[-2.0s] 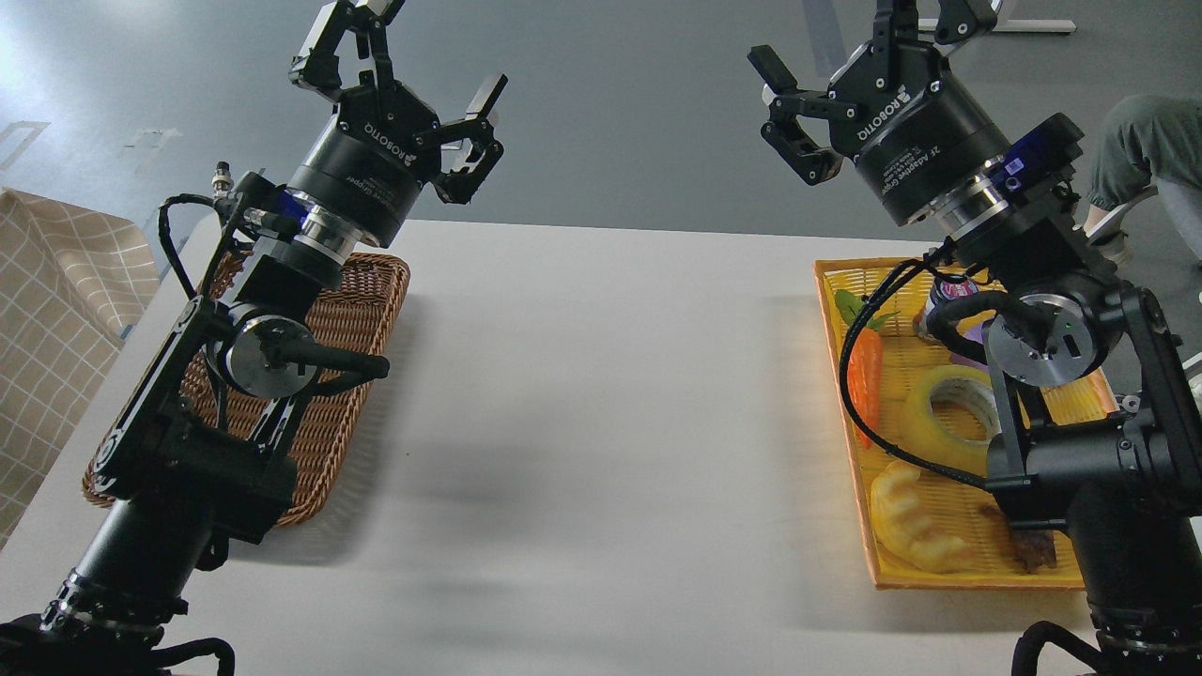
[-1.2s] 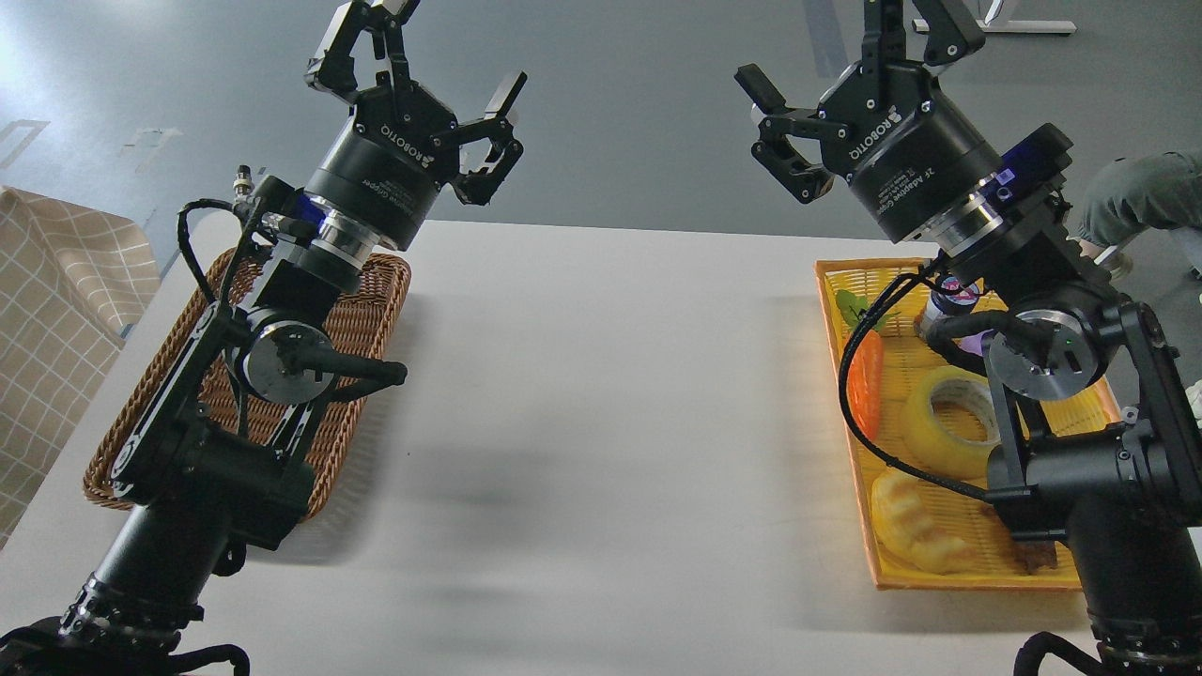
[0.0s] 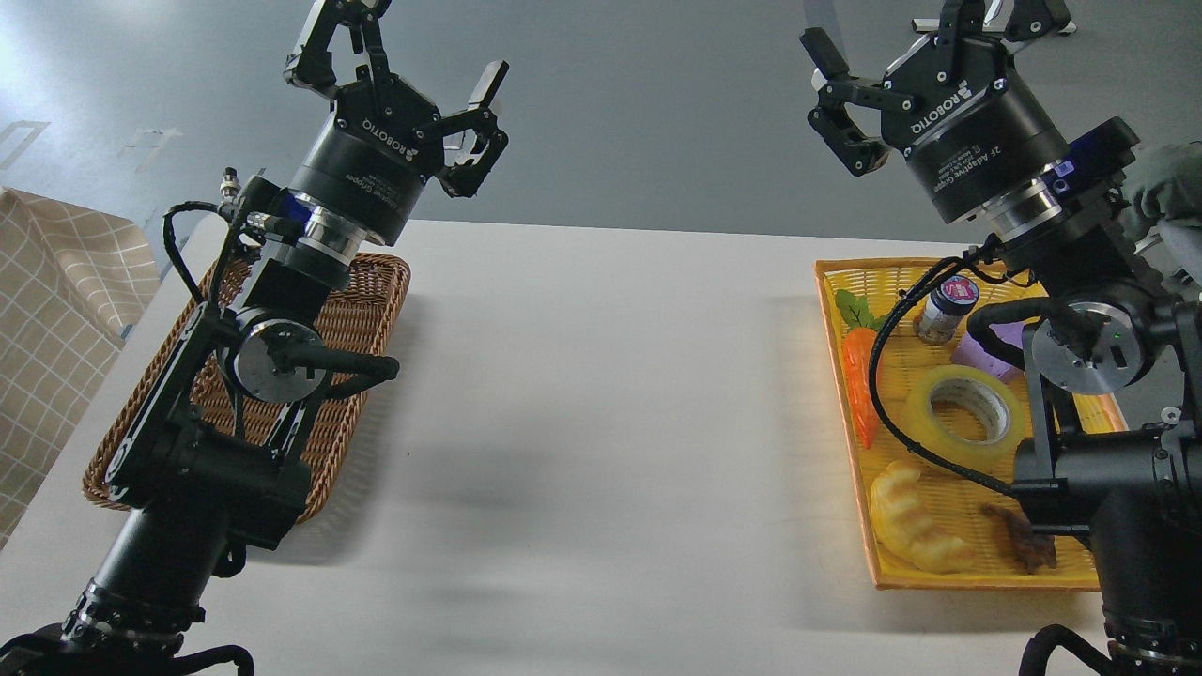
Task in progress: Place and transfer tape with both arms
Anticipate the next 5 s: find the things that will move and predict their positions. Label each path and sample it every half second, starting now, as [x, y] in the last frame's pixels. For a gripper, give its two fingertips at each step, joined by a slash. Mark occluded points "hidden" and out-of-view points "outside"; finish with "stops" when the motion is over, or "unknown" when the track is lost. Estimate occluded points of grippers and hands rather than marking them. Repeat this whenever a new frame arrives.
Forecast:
robot's left gripper: outside/[489, 58] outside/[494, 75] outside/[491, 59] outside/[451, 54] outside/[460, 62] outside/[457, 72] outside/[458, 77] outside/[452, 74] [352, 19]/[454, 94] [348, 41]/[448, 112] [352, 44]/[451, 115]
robot's right gripper: outside/[814, 25] outside/[806, 21] outside/[829, 14] outside/[830, 10] outside/[901, 45] [1006, 10]/[1025, 77] outside/[1077, 42] [1151, 37]/[1149, 117] [1145, 164]/outside [1042, 283]/[1119, 302] [1018, 344]/[1097, 355]

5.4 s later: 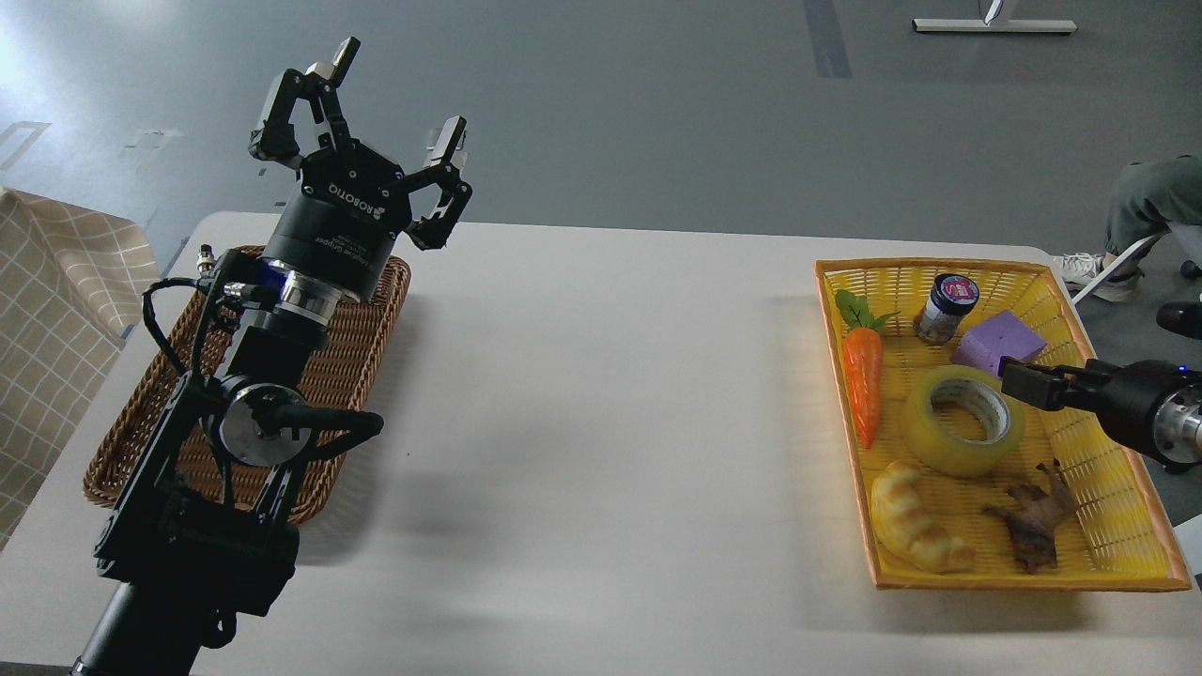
yellow tape roll: [964, 419] [964, 419] [964, 419] [964, 419] [964, 419] [959, 419] [948, 419] [965, 398] [992, 291] [898, 220] [773, 225]
robot's right gripper: [1001, 364]/[1080, 368] [977, 392]/[1051, 398] [974, 401]/[1041, 409] [970, 406]/[1022, 413] [972, 414]/[1013, 418] [971, 415]/[1003, 418] [972, 417]/[986, 419] [992, 401]/[1005, 403] [1027, 289]/[1041, 292] [936, 200]/[949, 202] [792, 219]/[805, 218]

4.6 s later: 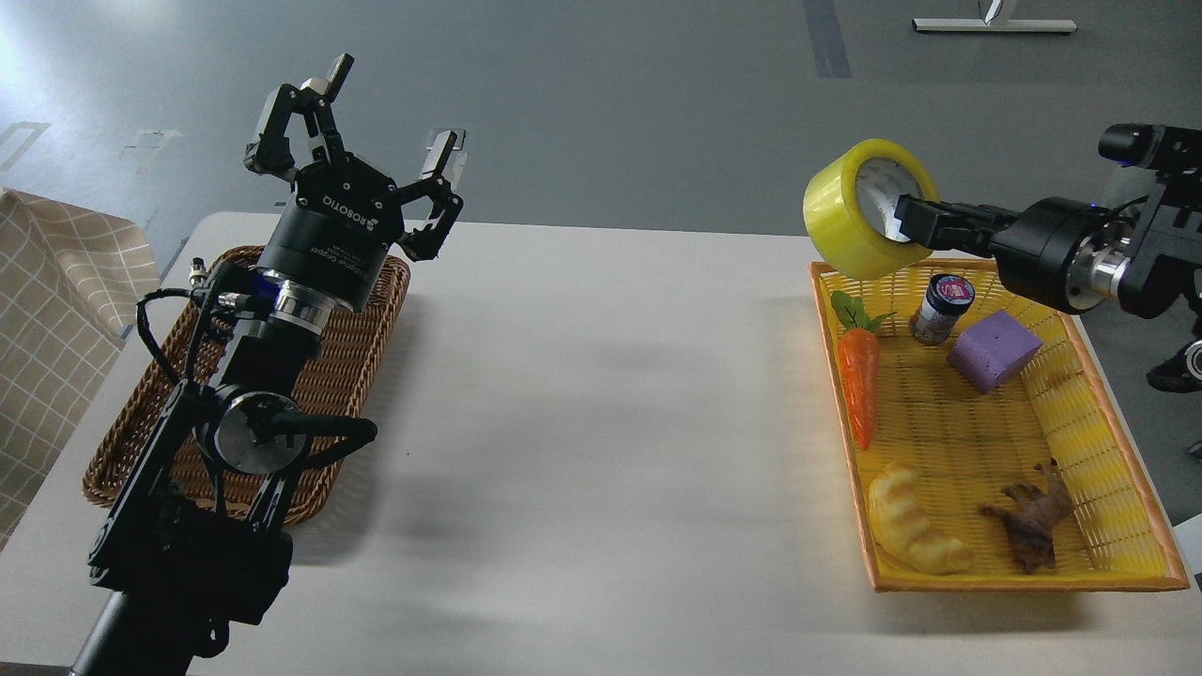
yellow tape roll: [870, 208] [746, 229] [697, 274] [630, 317] [596, 345] [604, 380] [633, 389] [647, 384] stops
robot's left gripper: [342, 61]/[438, 130] [338, 66]/[434, 134] [324, 72]/[421, 138] [317, 73]/[415, 139] [310, 81]/[407, 145] [304, 89]/[401, 152] [287, 96]/[387, 157] [279, 95]/[379, 156] [279, 99]/[378, 161] [256, 72]/[357, 138] [271, 6]/[385, 85]
robot's right gripper: [893, 206]/[906, 206] [775, 218]/[788, 216] [725, 257]/[738, 254] [656, 295]/[669, 290] [617, 327]/[630, 321] [626, 365]/[639, 358] [648, 375]/[662, 368] [650, 363]/[701, 345] [623, 201]/[686, 217] outside/[716, 65] outside

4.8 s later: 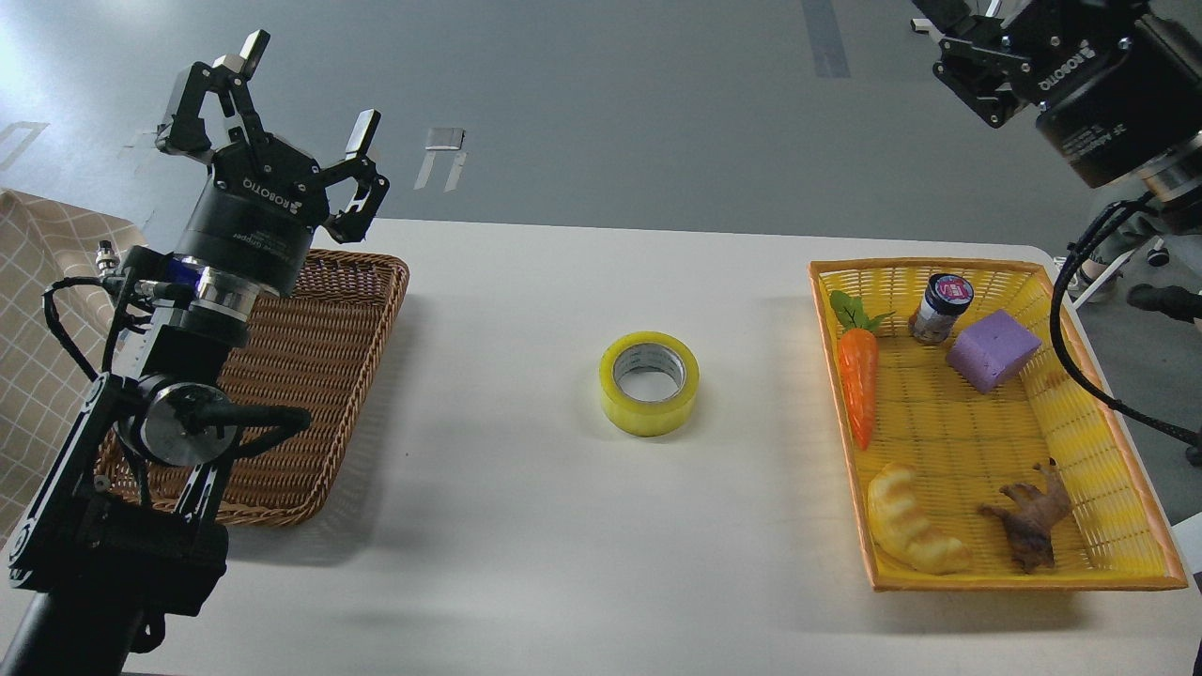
robot's left gripper: [256, 37]/[360, 109] outside/[384, 60] [310, 17]/[409, 93] [383, 43]/[468, 120] [612, 87]/[598, 154] [588, 99]/[552, 148] [609, 211]/[541, 196] [640, 271]/[571, 254] [658, 316]/[591, 292] [657, 324]/[590, 302] [698, 334]/[630, 315]
robot's right gripper: outside outside/[1050, 1] outside/[1005, 24] outside/[995, 36] outside/[1003, 27] outside/[1025, 27] outside/[1029, 59] outside/[1026, 65] outside/[1022, 34] outside/[1018, 43] outside/[1023, 47]

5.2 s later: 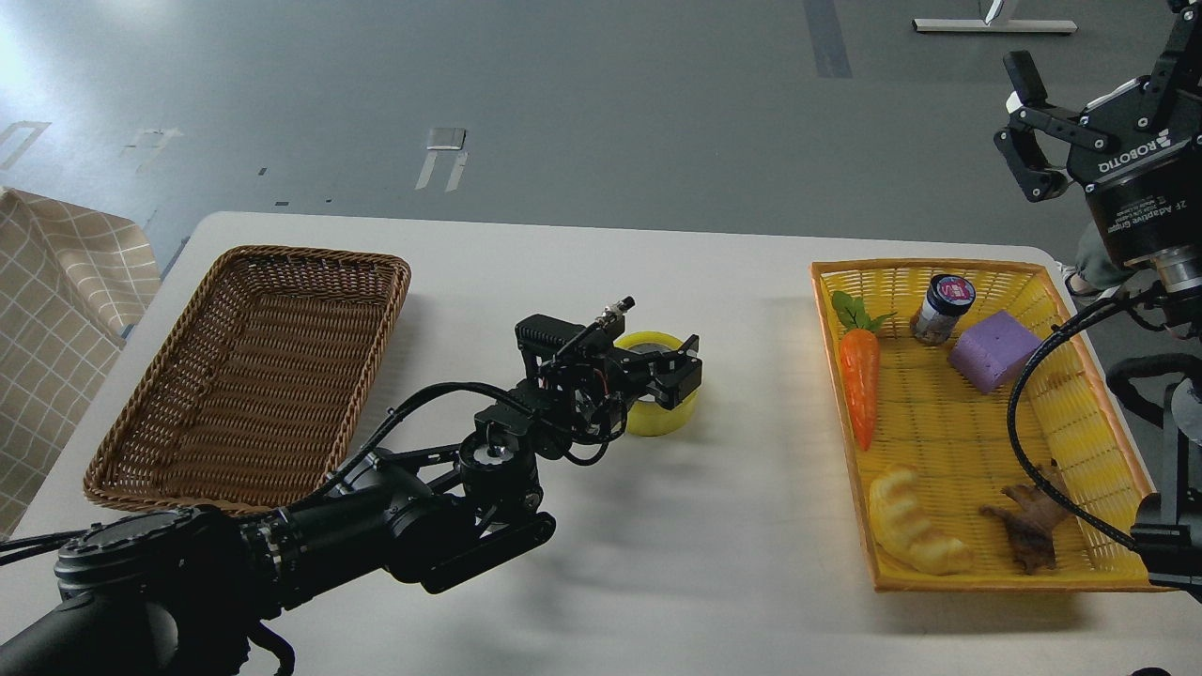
yellow tape roll: [650, 383] [650, 383] [650, 383] [650, 383] [650, 383] [649, 386] [645, 392] [637, 374] [589, 290] [400, 247] [263, 291]
robot's left gripper: [697, 340]/[629, 322] [673, 340]/[607, 322] [671, 352]/[605, 334] [650, 362]/[585, 345] [642, 366]/[585, 350] [642, 371]/[603, 358] [631, 370]/[619, 366] [630, 352]/[620, 349] [572, 258]/[561, 255] [373, 219]/[361, 216] [227, 283]/[214, 281]
robot's right gripper: outside/[1022, 48] outside/[1021, 53] outside/[1018, 68] outside/[1018, 71] outside/[1017, 81] [1136, 15]/[1014, 98] [1134, 35]/[1015, 115] [1124, 60]/[1010, 137] [1126, 51]/[1011, 129] [1117, 50]/[1003, 128] [1109, 55]/[998, 133]

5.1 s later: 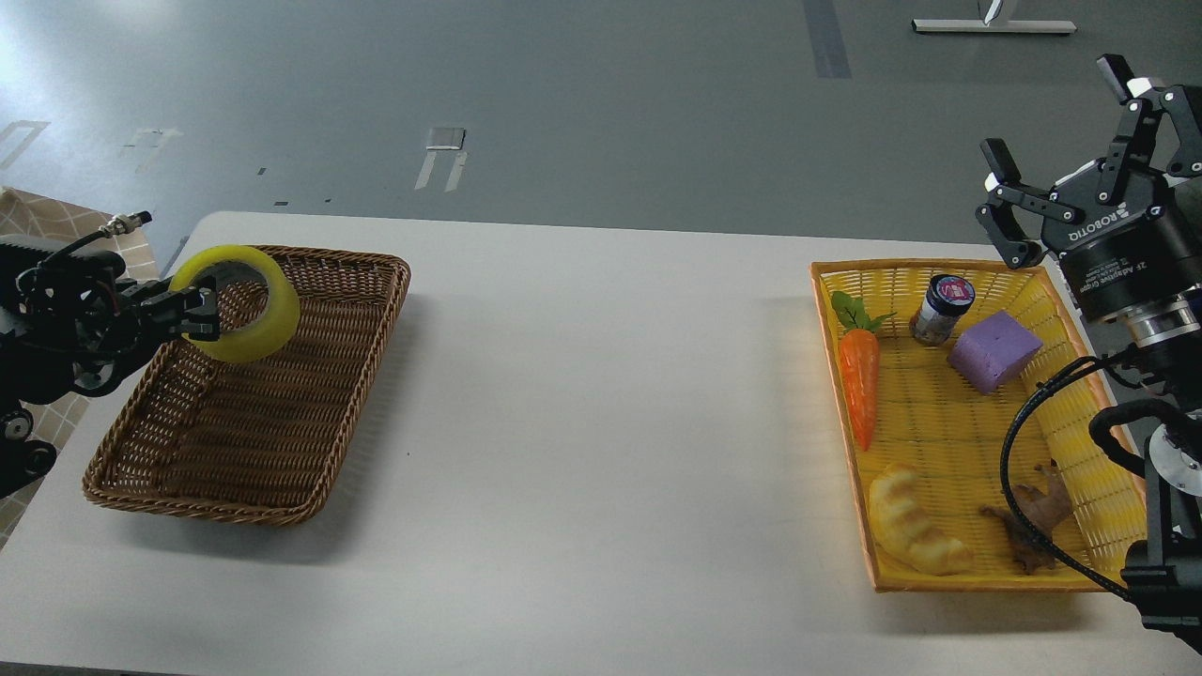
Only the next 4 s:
yellow tape roll: [235, 304] [244, 325] [259, 351] [261, 355] [270, 366] stops
robot's left gripper: [211, 283]/[197, 280] [219, 307]/[204, 305] [236, 332]/[221, 331] [247, 337]/[210, 332] [258, 344]/[187, 335] [209, 218]/[142, 241] outside/[257, 79] outside/[366, 11] outside/[422, 52]
robot's right gripper: [1107, 58]/[996, 136] [1106, 63]/[996, 140] [1101, 85]/[994, 159] [1100, 87]/[994, 161] [1097, 98]/[992, 171] [1096, 97]/[991, 170] [1110, 54]/[999, 133] outside/[944, 20] outside

